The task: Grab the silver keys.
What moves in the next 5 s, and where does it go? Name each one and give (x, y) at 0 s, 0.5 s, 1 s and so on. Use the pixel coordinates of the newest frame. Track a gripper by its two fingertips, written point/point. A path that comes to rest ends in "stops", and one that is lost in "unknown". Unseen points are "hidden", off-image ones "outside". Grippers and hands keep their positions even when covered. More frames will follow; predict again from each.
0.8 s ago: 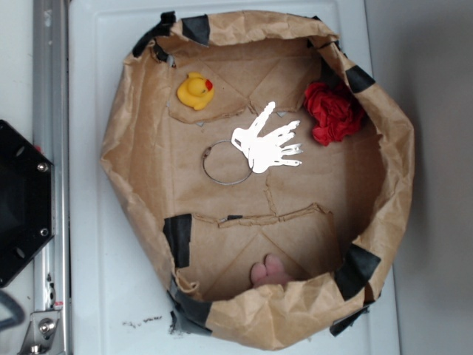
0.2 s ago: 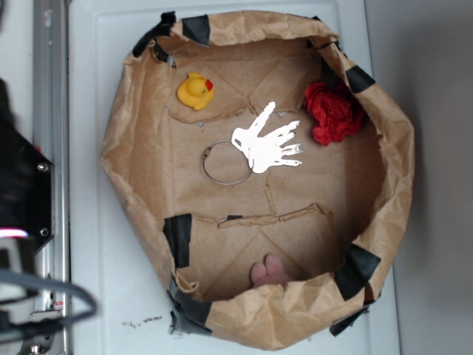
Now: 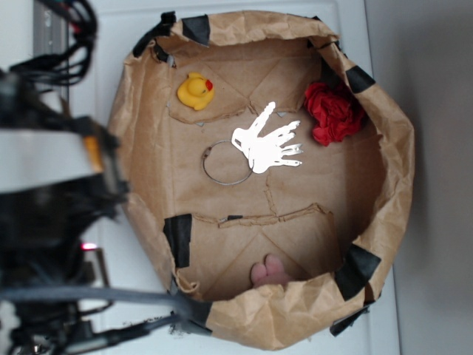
black robot gripper: (48, 166)/(96, 174) (156, 134)/(207, 148) (219, 115)/(270, 135) (217, 117)/(266, 140) (217, 118)/(266, 141) (227, 124)/(273, 146) (244, 141)/(288, 163) (218, 150)/(263, 168) (215, 153)/(260, 168) (209, 154)/(253, 164) (207, 154)/(250, 162)

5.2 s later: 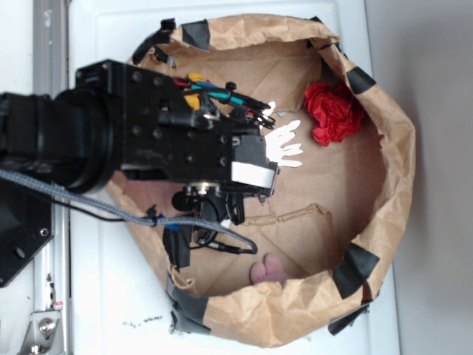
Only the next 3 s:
silver keys on a ring: (260, 146) (261, 148) (262, 148) (267, 147) (263, 134) (255, 119) (248, 104)
black robot gripper: (207, 154)/(250, 161) (212, 157)/(248, 162) (218, 158)/(240, 161) (229, 157)/(241, 159) (230, 137)/(241, 139) (227, 113)/(238, 115) (224, 88)/(236, 91)

